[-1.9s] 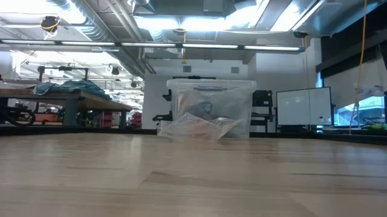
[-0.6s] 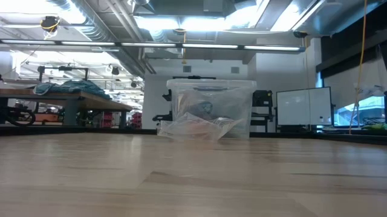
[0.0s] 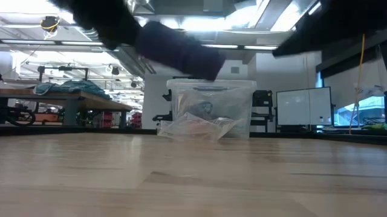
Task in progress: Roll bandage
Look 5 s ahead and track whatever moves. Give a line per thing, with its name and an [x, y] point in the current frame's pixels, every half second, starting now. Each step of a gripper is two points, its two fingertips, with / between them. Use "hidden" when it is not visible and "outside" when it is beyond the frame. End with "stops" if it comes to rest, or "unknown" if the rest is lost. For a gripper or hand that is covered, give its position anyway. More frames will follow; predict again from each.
purple bandage roll: [179, 51] [175, 78] [157, 128] [154, 131] [154, 131] [154, 131] [156, 132] [159, 132] [159, 132] [153, 132] [149, 132]
clear plastic zip bag: [199, 127] [199, 127] [199, 127] [199, 127] [199, 127] [199, 127] [218, 129] [237, 130] [252, 130] [262, 127] [259, 127]
left gripper: [151, 40]/[148, 43] [150, 67]/[147, 71] [142, 70]/[99, 75] [147, 40]/[100, 52] [192, 55]/[183, 61] [201, 109]/[191, 113] [215, 123]/[208, 125] [230, 136]/[226, 138] [241, 144]/[238, 146] [246, 143]/[242, 146] [249, 131]/[245, 135]
right gripper: [272, 52]/[275, 57] [275, 63]/[278, 69] [276, 63]/[279, 69] [275, 62]/[278, 68] [272, 63]/[276, 68] [272, 64]/[276, 69] [272, 67]/[279, 72] [272, 71]/[281, 75] [277, 75]/[289, 79] [291, 81]/[305, 83] [302, 93]/[317, 97]

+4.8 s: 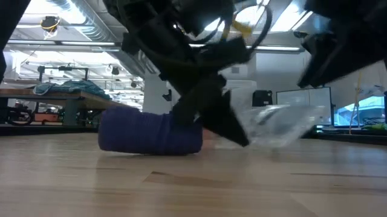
purple bandage roll: [150, 131] [148, 132] [143, 133] [113, 134] [94, 135] [95, 135] stops
clear plastic zip bag: [267, 125] [248, 129] [240, 131] [239, 131] [240, 130] [242, 128] [246, 123] [254, 107] [260, 92] [263, 86] [260, 85]
left gripper: [249, 143]/[245, 146] [248, 114]/[244, 117] [255, 120]/[251, 124] [268, 102]/[264, 106] [265, 98]/[261, 102] [252, 124]/[249, 127] [242, 133]/[238, 136] [243, 78]/[239, 83] [247, 52]/[241, 58] [245, 41]/[240, 48] [246, 38]/[241, 46]
right gripper: [299, 85]/[314, 86] [306, 106]/[322, 114] [304, 113]/[318, 123] [302, 114]/[314, 123] [303, 115]/[316, 123] [303, 115]/[316, 122] [304, 112]/[318, 119] [309, 94]/[326, 100] [299, 58]/[317, 69] [310, 68]/[338, 71] [297, 56]/[320, 58]

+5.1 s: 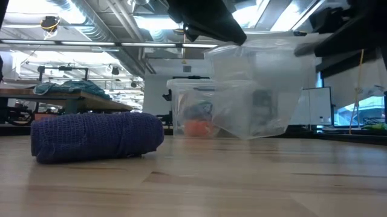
clear plastic zip bag: [260, 85] [262, 86] [265, 85] [262, 84] [253, 81] [248, 79] [247, 80] [247, 82] [254, 85] [267, 90] [307, 80]
left gripper: [247, 37]/[241, 45] [247, 37]/[242, 45] [247, 38]/[241, 46] [253, 29]/[247, 36] [262, 13]/[257, 18] [283, 5]/[278, 11] [298, 18]/[294, 24] [299, 24]/[295, 31] [297, 28]/[292, 34] [290, 36]/[286, 42] [282, 45]/[278, 51]
right gripper: [294, 53]/[316, 55] [299, 61]/[304, 66] [302, 60]/[306, 65] [298, 57]/[302, 63] [290, 54]/[294, 59] [285, 50]/[288, 55] [284, 46]/[288, 52] [284, 46]/[288, 51] [284, 46]/[288, 52] [284, 48]/[288, 53] [293, 31]/[297, 36]

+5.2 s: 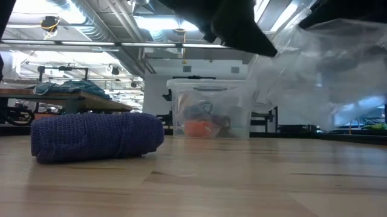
clear plastic zip bag: [319, 74] [323, 74] [317, 76] [310, 79] [307, 80] [310, 79] [315, 74] [317, 72] [318, 68] [263, 52] [162, 60]
left gripper: [278, 52]/[273, 57] [251, 84]/[247, 89] [262, 62]/[254, 70] [273, 40]/[262, 50] [280, 31]/[265, 42] [278, 32]/[264, 42] [278, 35]/[264, 43] [288, 39]/[271, 49] [283, 50]/[275, 59] [232, 34]/[228, 40] [157, 39]/[152, 43]
right gripper: [298, 25]/[302, 30] [317, 24]/[321, 29] [317, 27]/[320, 33] [316, 30]/[320, 36] [316, 32]/[320, 38] [319, 30]/[322, 37] [318, 25]/[322, 31] [313, 20]/[318, 26] [307, 13]/[312, 17] outside outside

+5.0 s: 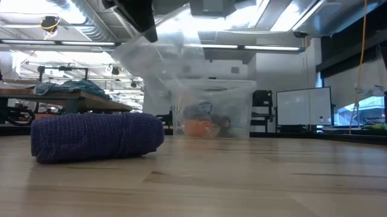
clear plastic zip bag: [162, 60] [223, 58] [215, 65] [212, 65] [201, 75] [193, 85] [201, 78] [212, 66] [215, 68] [204, 73] [197, 79]
left gripper: [157, 39]/[152, 43] [204, 38]/[199, 43] [207, 37]/[202, 42] [204, 38]/[199, 43] [203, 40]/[197, 44] [196, 45]/[191, 50] [191, 49]/[186, 53] [191, 49]/[186, 53] [201, 40]/[195, 45] [201, 43]/[196, 48] [202, 43]/[197, 48]
right gripper: outside outside [203, 25]/[212, 42] [205, 9]/[209, 18] [205, 28]/[211, 39] [204, 49]/[215, 63] outside outside [209, 6]/[215, 16] [207, 10]/[215, 19] [204, 26]/[210, 37]

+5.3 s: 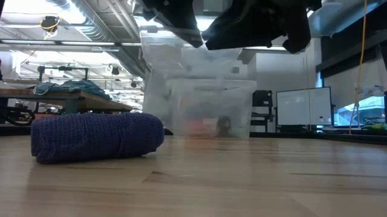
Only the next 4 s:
clear plastic zip bag: [192, 82] [190, 81] [189, 80] [187, 79] [185, 79] [172, 77] [173, 77] stops
left gripper: [203, 43]/[198, 48] [203, 44]/[198, 49] [204, 45]/[199, 49] [204, 45]/[199, 49] [203, 43]/[198, 48] [195, 39]/[190, 44] stops
right gripper: [202, 36]/[207, 48] [201, 41]/[208, 52] [200, 45]/[208, 56] [199, 50]/[209, 60] [200, 52]/[216, 60] [201, 53]/[219, 59] [201, 54]/[217, 60] [200, 54]/[216, 61] [199, 55]/[217, 63]

